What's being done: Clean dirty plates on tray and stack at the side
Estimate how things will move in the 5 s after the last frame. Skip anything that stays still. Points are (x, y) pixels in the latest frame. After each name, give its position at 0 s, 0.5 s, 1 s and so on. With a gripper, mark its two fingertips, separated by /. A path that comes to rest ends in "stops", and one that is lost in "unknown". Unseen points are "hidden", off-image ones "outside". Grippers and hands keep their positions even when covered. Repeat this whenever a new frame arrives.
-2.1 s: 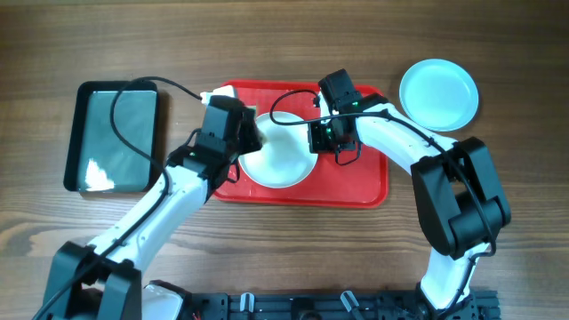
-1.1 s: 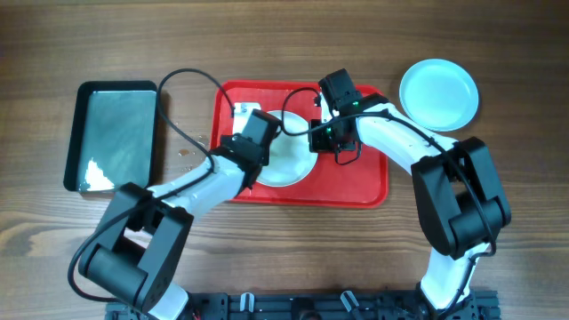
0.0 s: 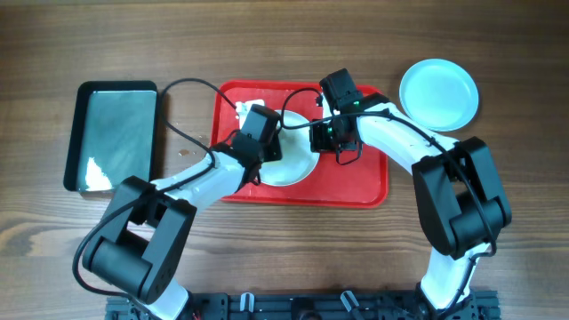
white plate: (283, 148) (282, 148) (282, 101) (282, 55) (330, 107) (399, 54) (441, 93) stops
green and yellow sponge: (269, 148) hidden hidden (148, 137) (148, 137) (148, 138) (147, 135) (132, 134) (111, 147) (108, 148) hidden
robot's left gripper: (267, 140)/(267, 140) (218, 114)/(218, 114) (148, 130)/(148, 130) (141, 136)/(141, 136) (142, 137)/(142, 137) (142, 137)/(142, 137) (142, 137)/(142, 137) (125, 133)/(126, 132) (100, 149)/(121, 114) (103, 154)/(125, 117) (106, 154)/(128, 117)
robot's right gripper: (318, 146)/(318, 146) (318, 146)/(318, 146) (325, 78)/(326, 78) (288, 31)/(288, 31) (318, 92)/(319, 92) (479, 51)/(479, 51) (470, 83)/(495, 99) (444, 56)/(489, 70) (393, 71)/(441, 73) (414, 158)/(470, 146) (401, 165)/(452, 162)

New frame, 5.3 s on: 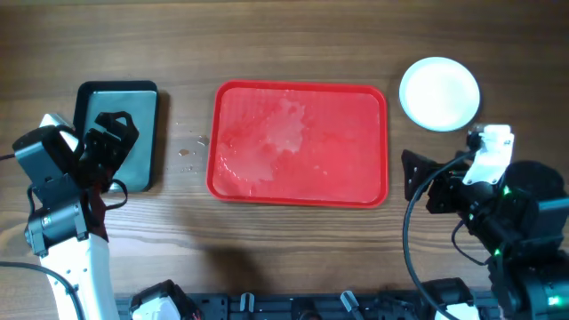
robot's left gripper: (106, 154)/(128, 117) (107, 154)/(128, 117) (107, 154)/(128, 117) (107, 154)/(128, 117) (107, 154)/(128, 117) (147, 170)/(187, 156) (152, 167)/(197, 169) (147, 170)/(192, 167) (147, 170)/(193, 168) (140, 171)/(188, 167) (133, 173)/(181, 166)
robot's right gripper: (405, 153)/(455, 152) (411, 160)/(458, 154) (419, 158)/(464, 160) stops

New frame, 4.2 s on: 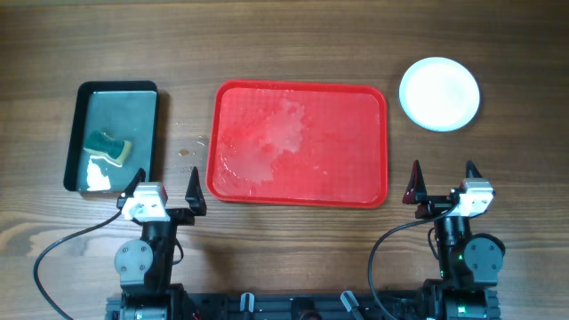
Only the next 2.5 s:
robot's left gripper: (146, 169)/(193, 168) (134, 173)/(182, 166) stops

